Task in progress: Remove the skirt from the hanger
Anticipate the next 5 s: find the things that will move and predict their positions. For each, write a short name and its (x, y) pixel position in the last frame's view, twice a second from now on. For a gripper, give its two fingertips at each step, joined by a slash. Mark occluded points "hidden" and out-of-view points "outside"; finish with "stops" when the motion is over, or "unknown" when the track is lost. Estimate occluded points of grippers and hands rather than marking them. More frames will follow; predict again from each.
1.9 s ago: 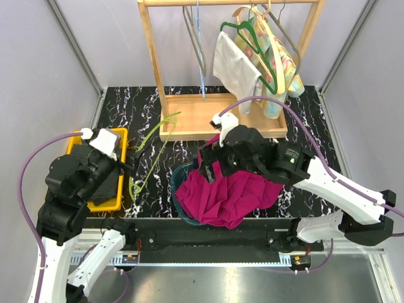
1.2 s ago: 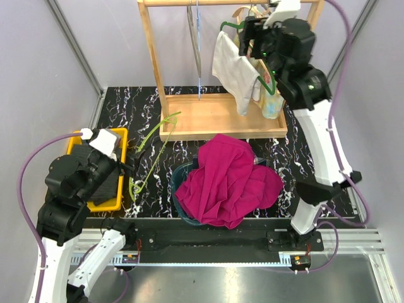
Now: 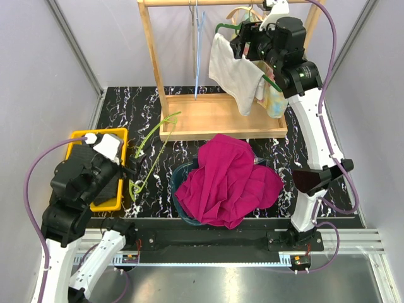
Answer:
white skirt: (235, 73) (231, 66) (227, 58) (228, 60) (228, 68) (223, 62) (232, 56) (232, 106) (229, 141) (223, 144) (218, 146)
dark green hanger: (251, 54) (248, 49) (245, 45) (246, 46) (245, 52) (242, 50) (260, 52) (270, 99) (273, 133) (265, 136) (262, 135)
robot's left gripper: (121, 140)/(146, 155) (122, 142)/(147, 157) (121, 142)/(146, 157) (121, 142)/(146, 156) (121, 142)/(146, 156) (121, 142)/(146, 156) (121, 141)/(146, 156) (129, 130)/(152, 150) (147, 113)/(164, 136) (160, 129)/(174, 148) (160, 119)/(175, 139)
robot's right gripper: (231, 42)/(252, 41) (237, 34)/(260, 33) (234, 39)/(256, 39) (233, 42)/(253, 41) (240, 44)/(243, 44) (243, 44)/(243, 44) (258, 37)/(258, 37) (280, 94)/(280, 94) (294, 142)/(294, 142) (284, 137)/(284, 137) (283, 138)/(283, 138)

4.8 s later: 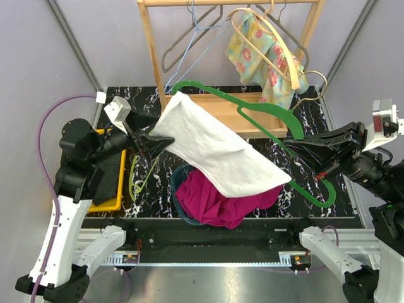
white skirt: (217, 147) (218, 143) (214, 144) (204, 140) (182, 144) (191, 144) (197, 178) (205, 189) (205, 192) (206, 189) (206, 189)
dark green hanger: (263, 136) (260, 133) (268, 135) (287, 134) (322, 123) (316, 116) (317, 108) (310, 105) (286, 102) (179, 127) (153, 140)
robot's left gripper: (159, 119)/(174, 139) (174, 132)/(174, 132) (157, 139)/(157, 139) (145, 135)/(145, 135) (143, 137)/(143, 137) (163, 100)/(163, 100) (203, 151)/(204, 152) (223, 140)/(225, 145) (207, 173)/(212, 195) (109, 101)/(139, 123) (103, 112)/(134, 131)
robot's right gripper: (283, 138)/(283, 138) (280, 135)/(280, 135) (288, 135)/(288, 135) (303, 131)/(303, 131) (344, 120)/(344, 120) (326, 118)/(326, 118) (330, 116)/(330, 116) (327, 116)/(327, 116) (301, 106)/(301, 106) (186, 119)/(186, 119) (150, 135)/(150, 135)

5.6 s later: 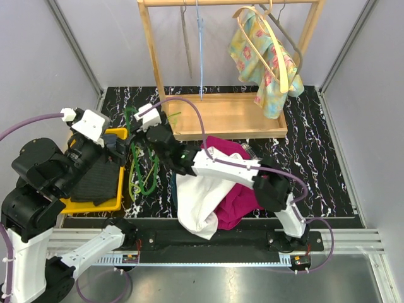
floral skirt: (266, 64) (266, 64) (266, 64) (266, 64) (266, 64) (258, 55) (255, 55) (255, 61) (280, 84) (278, 122) (232, 132)
grey hanger: (281, 44) (281, 44) (281, 44) (281, 44) (281, 44) (275, 43) (269, 42) (273, 46) (290, 71) (299, 109) (273, 113)
robot's left gripper: (105, 118)/(135, 136) (108, 119)/(137, 137) (111, 122)/(139, 141) (113, 127)/(140, 145) (114, 127)/(141, 145) (115, 126)/(142, 144) (115, 126)/(142, 144) (115, 126)/(142, 144) (116, 124)/(142, 143) (139, 119)/(160, 143) (157, 114)/(171, 141)
robot's right gripper: (138, 131)/(157, 121) outside/(359, 9) (311, 11)/(335, 18) (296, 8)/(316, 13) (282, 29)/(296, 33) (276, 44)/(281, 46) (270, 47)/(270, 47) (279, 49)/(279, 49) (290, 100)/(290, 100) (317, 142)/(318, 142) (297, 144)/(297, 144)

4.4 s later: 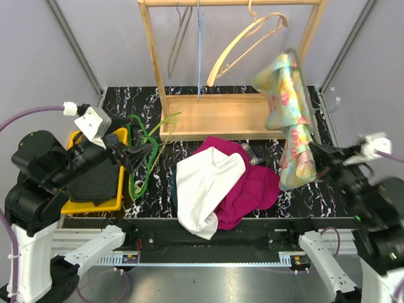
floral skirt: (288, 119) (229, 136) (247, 117) (236, 127) (226, 135) (215, 140) (188, 154) (198, 143) (208, 155) (216, 189) (217, 194)
grey hanger: (304, 109) (276, 112) (261, 114) (255, 117) (250, 120) (260, 116) (326, 99) (337, 97) (335, 91) (324, 83) (263, 77)
robot's left gripper: (133, 120)/(155, 144) (158, 113)/(172, 139) (152, 110)/(163, 140) (165, 98)/(175, 124) (185, 101)/(188, 121) (173, 113)/(173, 113) (120, 126)/(120, 126) (171, 86)/(171, 86) (209, 127)/(209, 127) (216, 170)/(220, 185) (197, 134)/(206, 159)
robot's right gripper: (311, 142)/(312, 142) (302, 145)/(302, 145) (288, 144)/(288, 144) (283, 149)/(283, 149) (277, 147)/(277, 147) (281, 143)/(281, 143) (329, 130)/(329, 130) (337, 130)/(337, 130) (337, 127)/(337, 127) (327, 119)/(327, 119) (283, 104)/(283, 104)

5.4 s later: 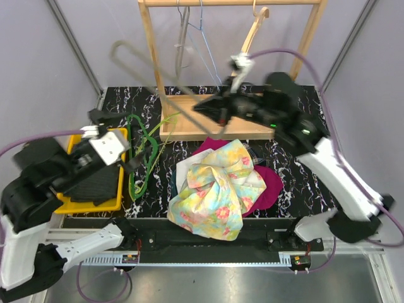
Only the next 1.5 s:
grey hanger: (170, 88) (140, 115) (139, 139) (140, 147)
robot's left gripper: (132, 115)/(154, 145) (110, 114)/(137, 140) (109, 119)/(137, 142) (114, 111)/(143, 128)
robot's right gripper: (196, 107)/(196, 107) (148, 132)/(149, 132) (141, 141)/(150, 137) (170, 122)/(195, 114)

